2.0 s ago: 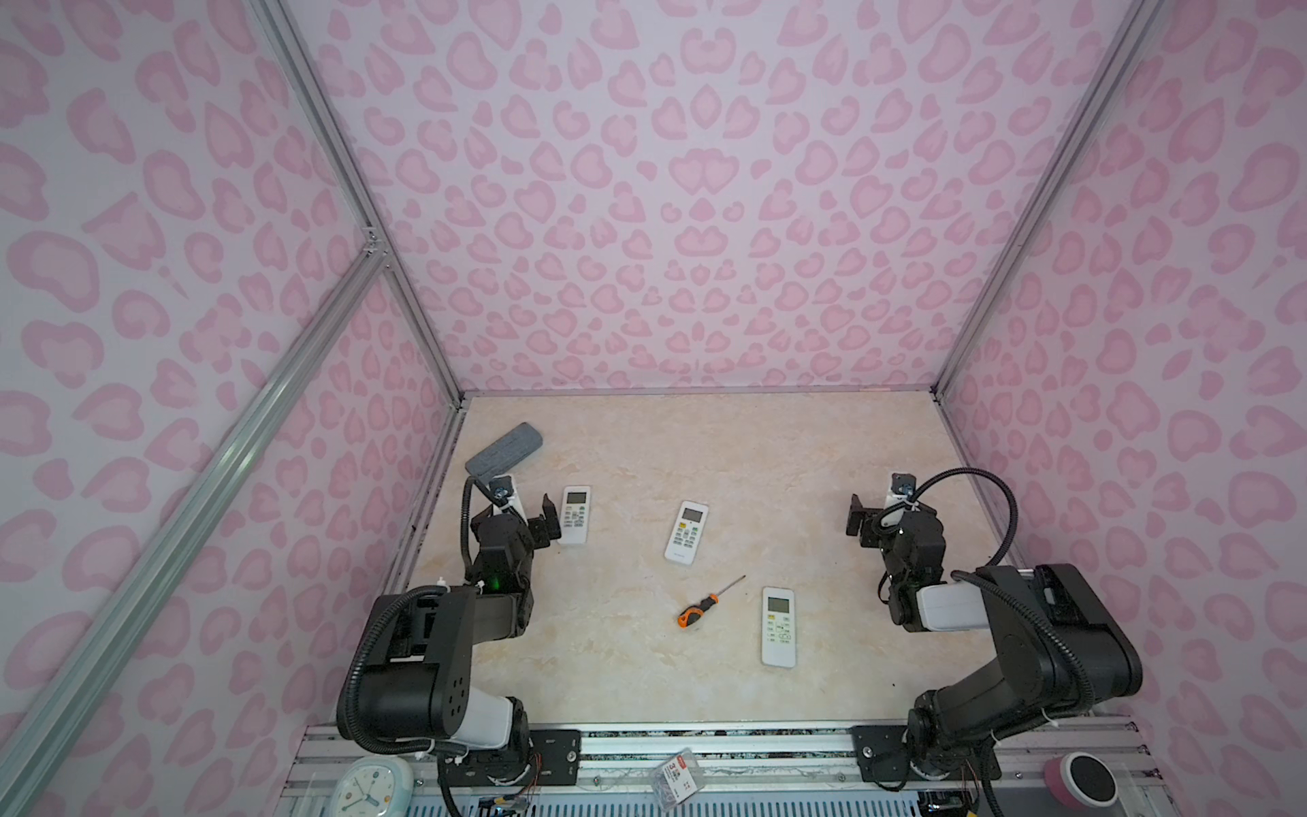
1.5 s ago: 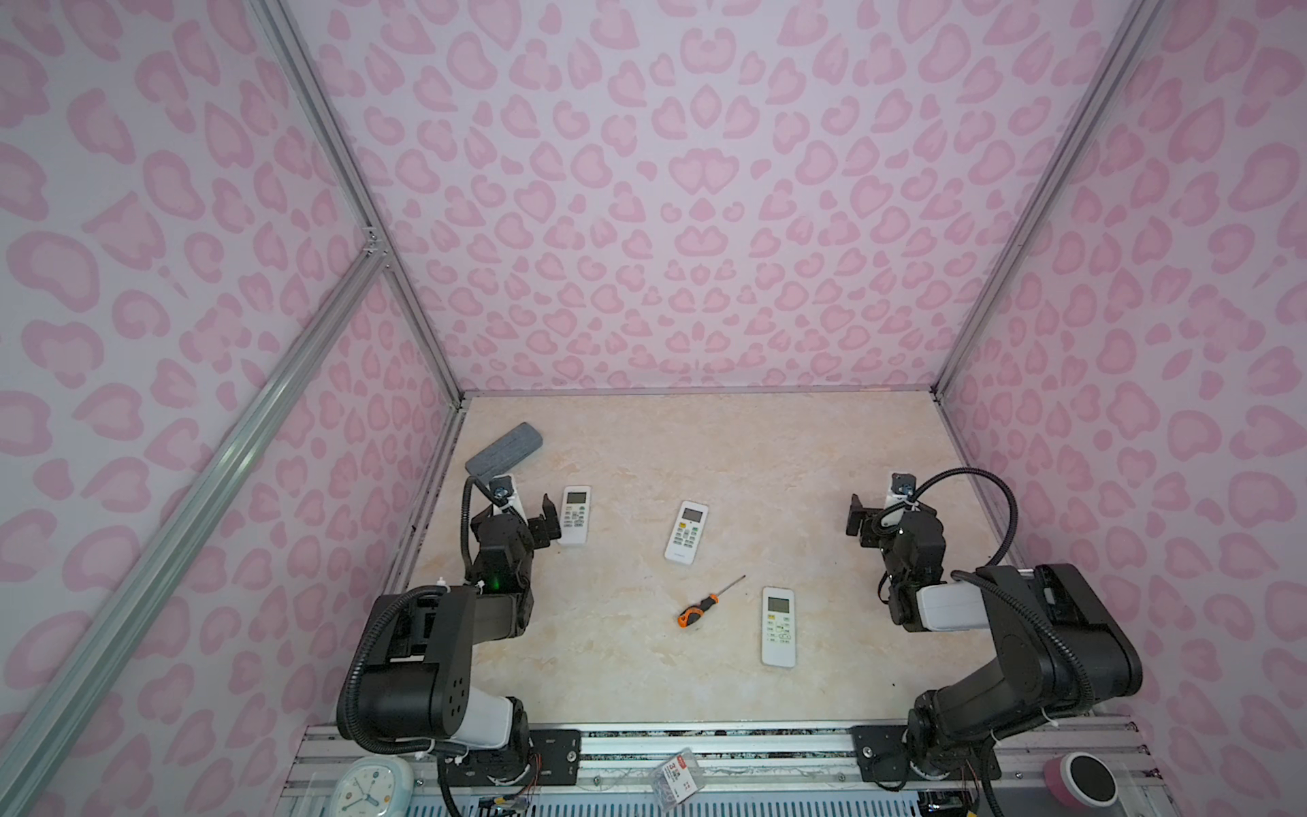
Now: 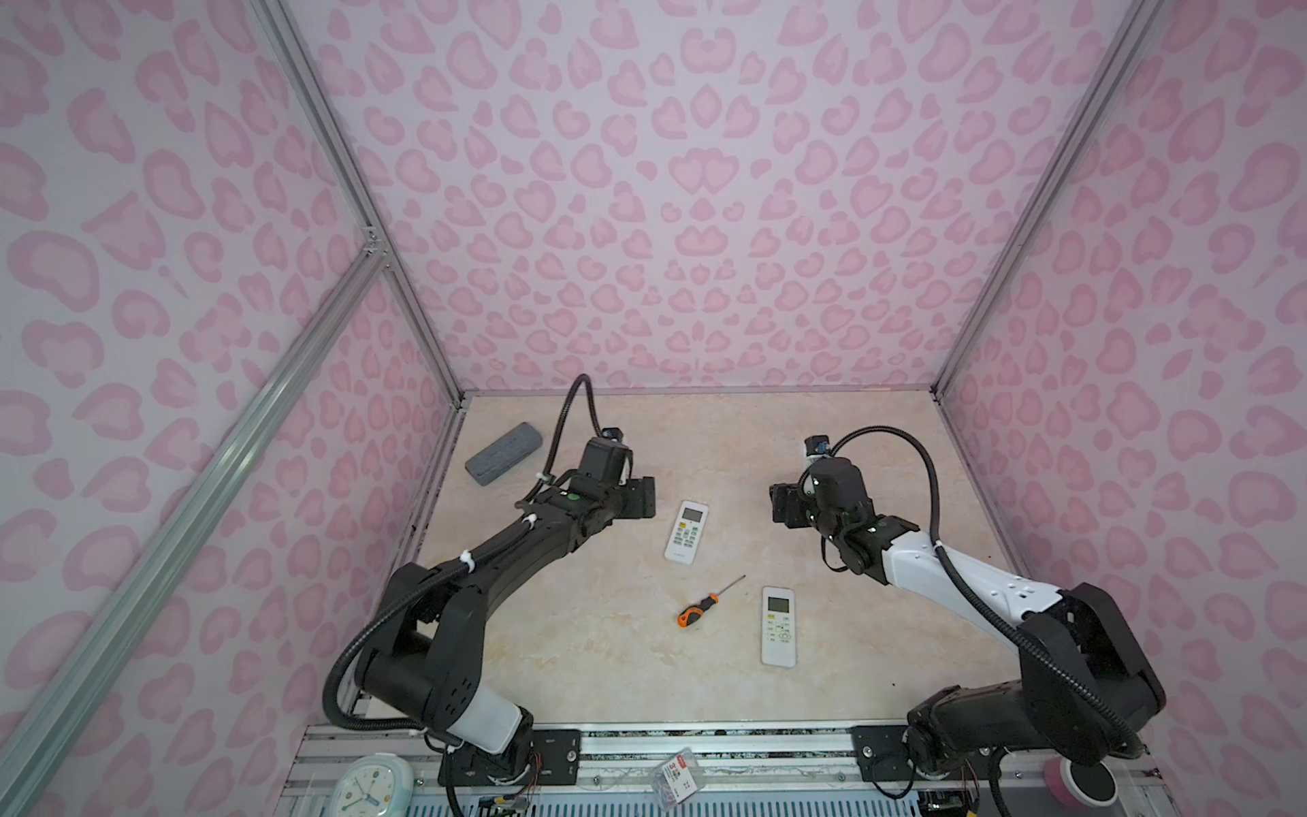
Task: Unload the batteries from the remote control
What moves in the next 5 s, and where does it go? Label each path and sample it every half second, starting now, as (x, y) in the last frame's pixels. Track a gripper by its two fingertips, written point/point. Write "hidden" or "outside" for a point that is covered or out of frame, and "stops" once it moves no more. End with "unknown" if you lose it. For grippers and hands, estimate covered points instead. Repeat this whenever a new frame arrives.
white remote control: (686, 533) (686, 533) (686, 534) (684, 535) (682, 528) (686, 522) (684, 520) (678, 508) (675, 503) (666, 519) (680, 523)
robot's left gripper: (612, 494)/(657, 494) (664, 521)/(711, 532) (669, 526)/(700, 529) (666, 528)/(693, 527) (674, 518)/(699, 512) (679, 514)/(703, 507) (677, 508)/(703, 499) (651, 496)/(690, 481) (628, 491)/(655, 465) (650, 506)/(663, 488) (661, 501)/(664, 496)
robot's right gripper: (769, 493)/(811, 490) (755, 540)/(792, 544) (745, 547)/(777, 555) (729, 548)/(755, 553) (705, 544)/(728, 553) (689, 538)/(706, 546) (681, 533)/(686, 536) (681, 528)/(685, 529) (691, 537)/(696, 534) (693, 541)/(698, 536) (687, 547)/(704, 524)

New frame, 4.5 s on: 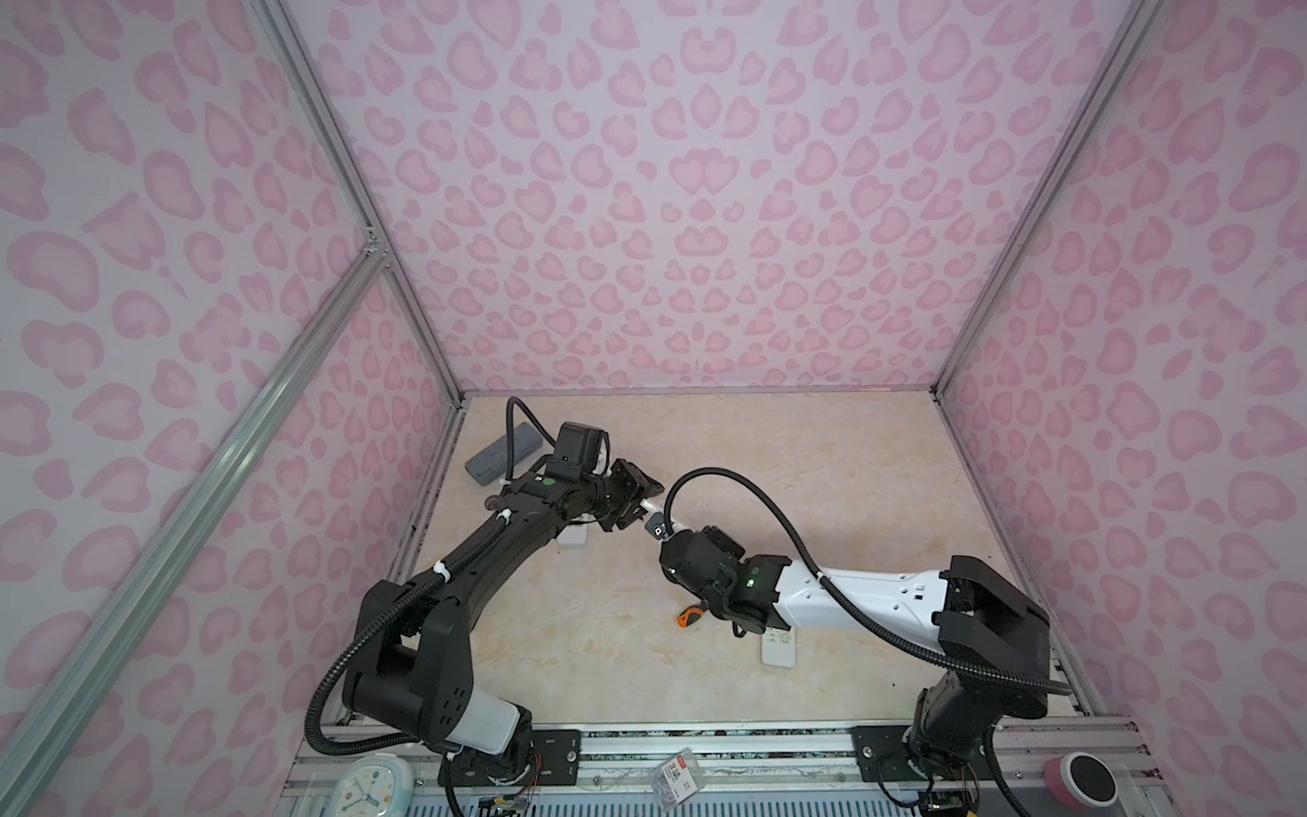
white remote control: (666, 519) (680, 523) (679, 503) (677, 483) (676, 464) (686, 462) (687, 462) (688, 462) (687, 473) (686, 476) (681, 486)
robot's left gripper: (650, 506)/(663, 488) (661, 501)/(664, 496) (653, 483)/(657, 477) (643, 475)/(646, 471) (655, 449)/(656, 445) (667, 449)/(668, 445) (667, 448)/(668, 444) (666, 448)/(667, 444) (662, 460)/(663, 455) stops
robot's right gripper: (693, 541)/(698, 536) (687, 547)/(704, 524) (699, 518)/(729, 500) (722, 482)/(747, 485) (702, 473)/(718, 482) (713, 471)/(721, 476) (716, 470)/(722, 474) (717, 470)/(722, 473) (712, 473)/(717, 476) (710, 477)/(710, 478) (739, 466)/(740, 466)

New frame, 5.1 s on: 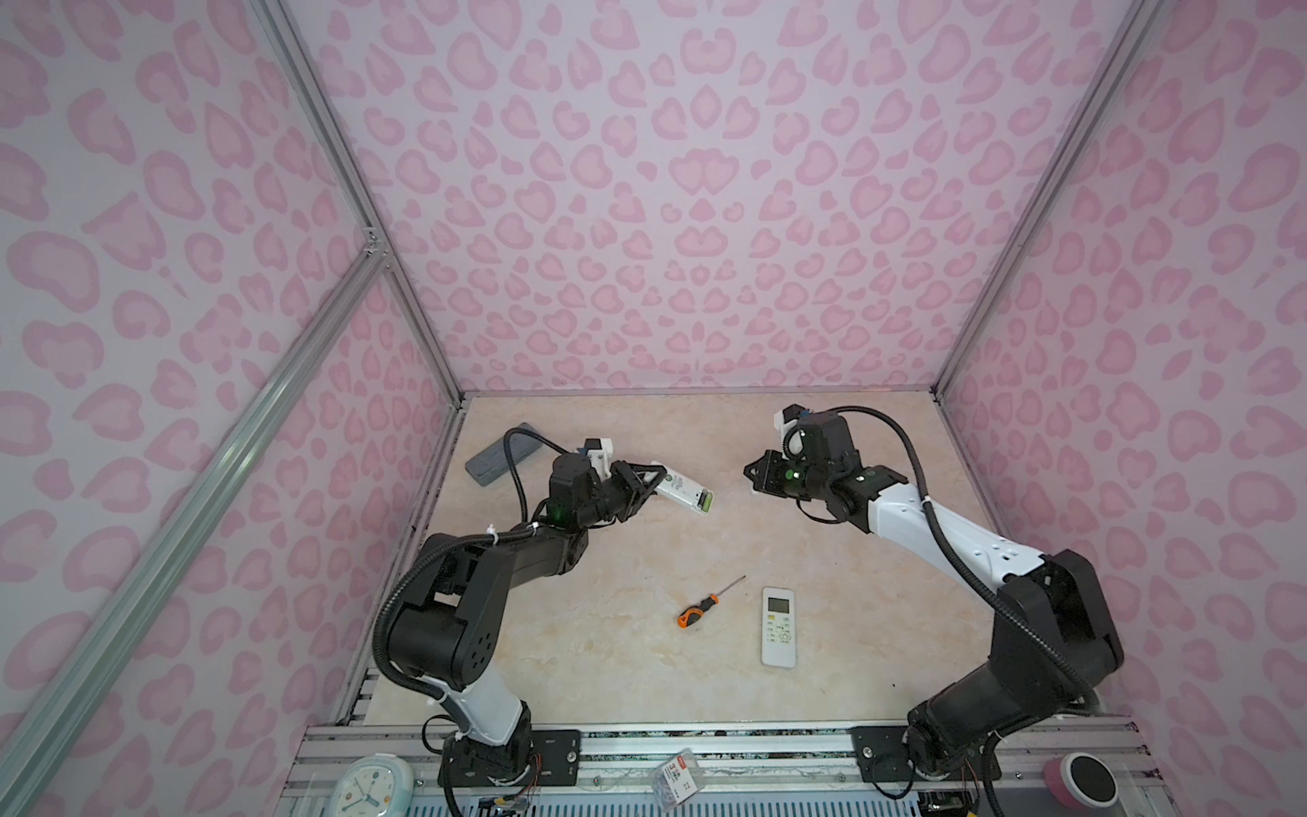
white remote control: (680, 488) (687, 507) (684, 512) (677, 512) (671, 510) (664, 508) (656, 507) (651, 504) (679, 508) stops
robot's left gripper: (664, 477)/(666, 472) (675, 499)/(678, 494) (673, 502)/(680, 492) (648, 506)/(667, 491) (640, 507)/(660, 494) (647, 490)/(682, 475) (637, 493)/(677, 479) (632, 489)/(675, 481) (670, 503)/(708, 493) (672, 504)/(707, 488) (669, 503)/(702, 485)
robot's right gripper: (747, 472)/(748, 473) (765, 505)/(775, 505) (769, 497)/(785, 496) (759, 509)/(775, 508) (707, 571)/(717, 552) (699, 601)/(708, 577) (692, 604)/(698, 578) (705, 555)/(719, 536) (699, 528)/(720, 518) (686, 514)/(710, 501) (674, 517)/(697, 504)

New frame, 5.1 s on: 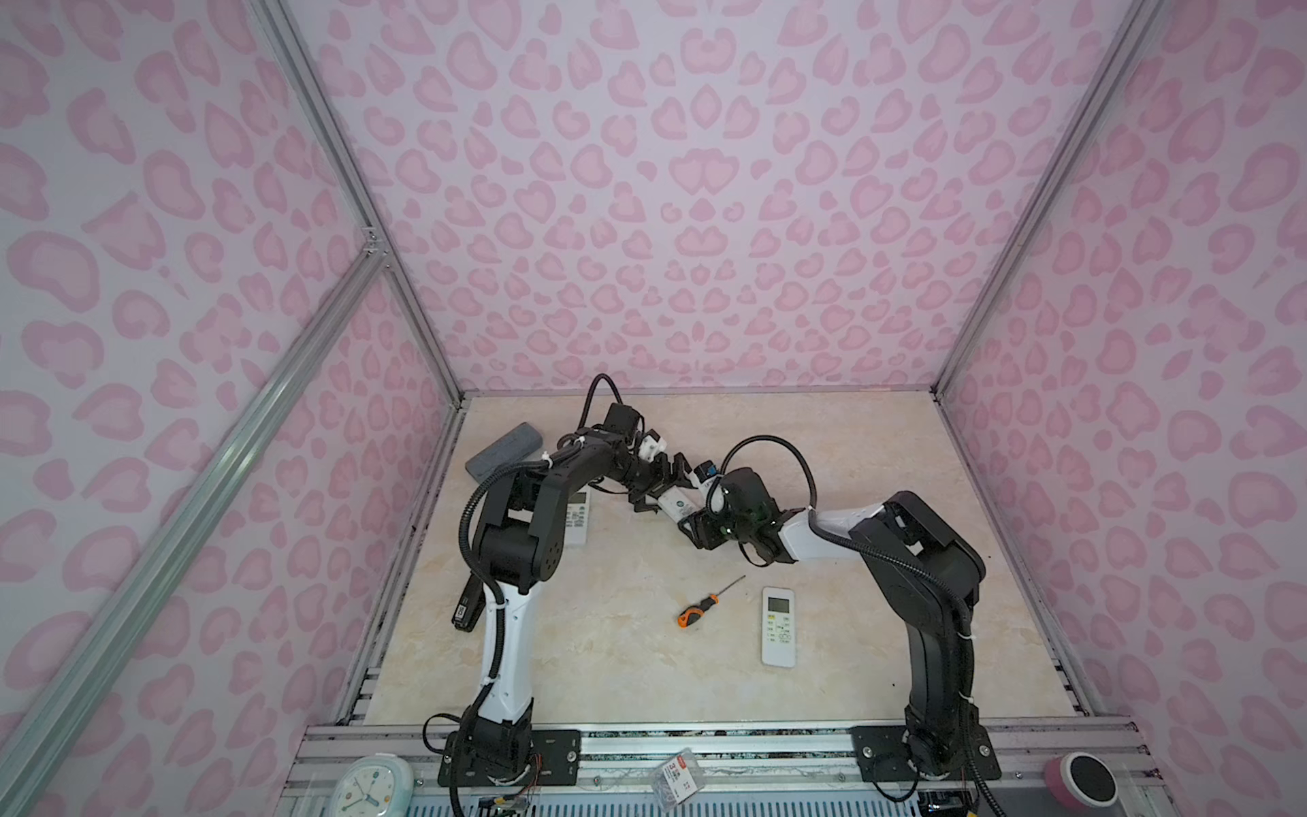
orange and black screwdriver: (707, 603) (707, 603) (707, 603) (707, 603) hidden hidden hidden (717, 496) (724, 487) stops
robot's left gripper: (672, 504)/(702, 484) (667, 505)/(698, 484) (631, 514)/(667, 494) (583, 530)/(629, 518) (555, 552)/(604, 546) (560, 559)/(608, 550) (569, 548)/(615, 540) (638, 514)/(681, 523) (693, 507)/(721, 513) (721, 516)/(734, 519) (728, 514)/(729, 515)
robot's right gripper: (680, 525)/(702, 514) (685, 514)/(704, 507) (686, 513)/(712, 505) (678, 569)/(695, 536) (691, 630)/(692, 591) (695, 619)/(696, 597) (692, 564)/(695, 557) (708, 483)/(716, 481) (721, 464)/(728, 465) (724, 463)/(731, 464) (713, 457)/(731, 461)

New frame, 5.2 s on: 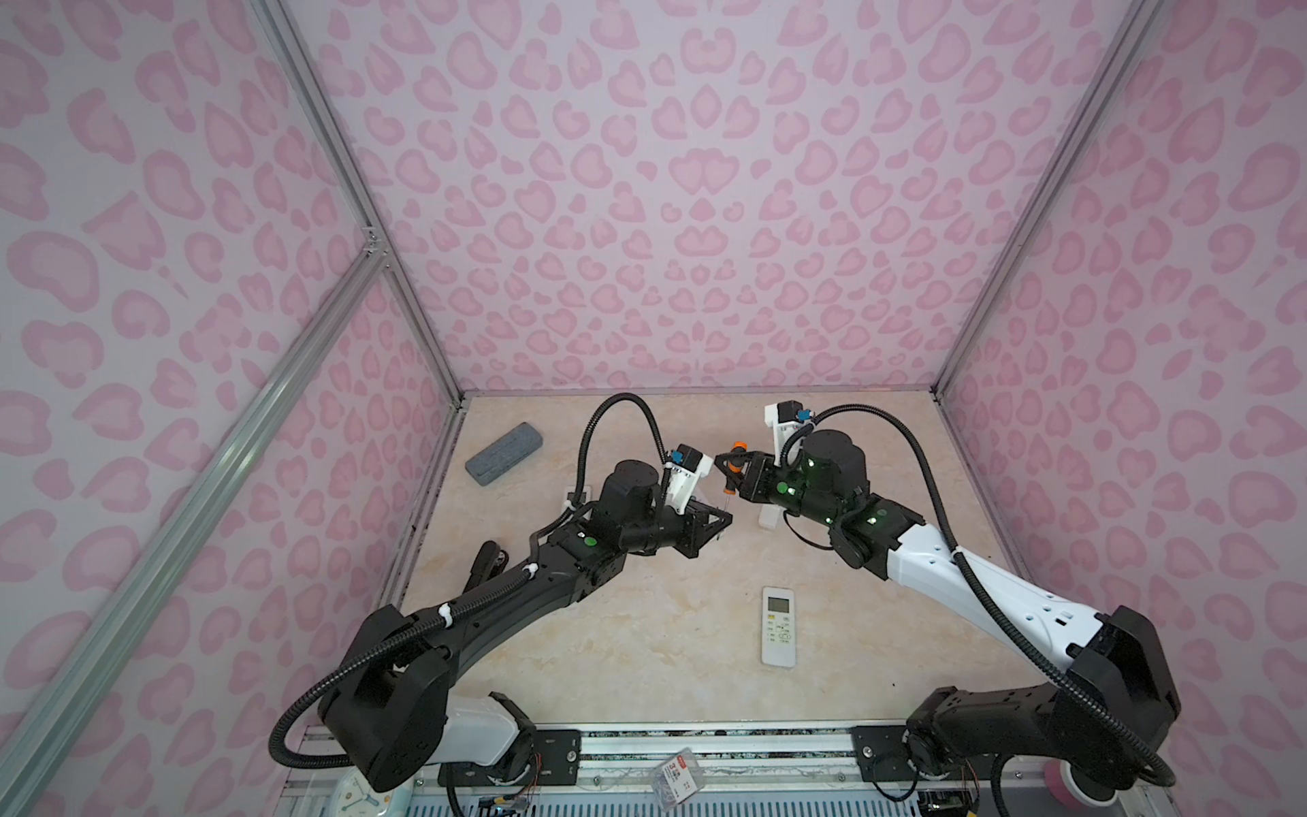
orange and black screwdriver: (731, 478) (728, 474) (721, 466) (710, 460) (699, 455) (699, 458) (707, 468) (709, 474) (716, 481) (730, 487) (726, 491)
robot's left gripper: (730, 518)/(731, 518) (722, 506)/(734, 513) (713, 506)/(728, 518) (719, 507)/(725, 515) (714, 500)/(714, 501) (699, 497)/(700, 497) (699, 500)/(700, 500) (678, 499)/(696, 510) (637, 507)/(670, 514) (658, 516)/(681, 510) (672, 501)/(688, 490)
robot's right gripper: (718, 460)/(723, 461) (718, 462)/(725, 463) (705, 450)/(709, 446) (692, 454)/(692, 448) (701, 442)/(709, 431) (704, 453)/(725, 450) (695, 452)/(718, 452) (694, 460)/(702, 460) (714, 463)/(722, 460) stops

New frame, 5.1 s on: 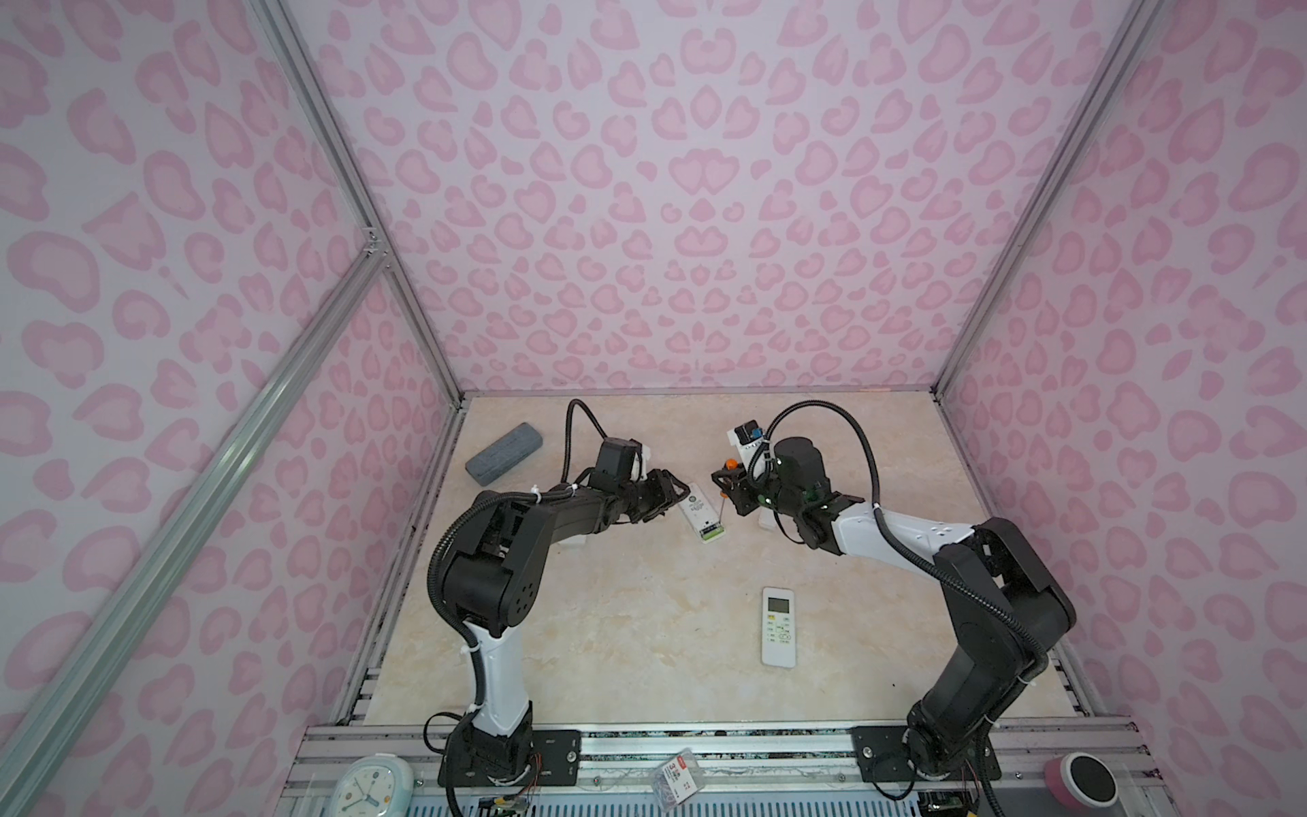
robot's left gripper: (674, 500)/(690, 489) (682, 497)/(695, 487) (683, 497)/(696, 489) (684, 499)/(696, 491) (678, 513)/(692, 503) (691, 522)/(704, 512) stops

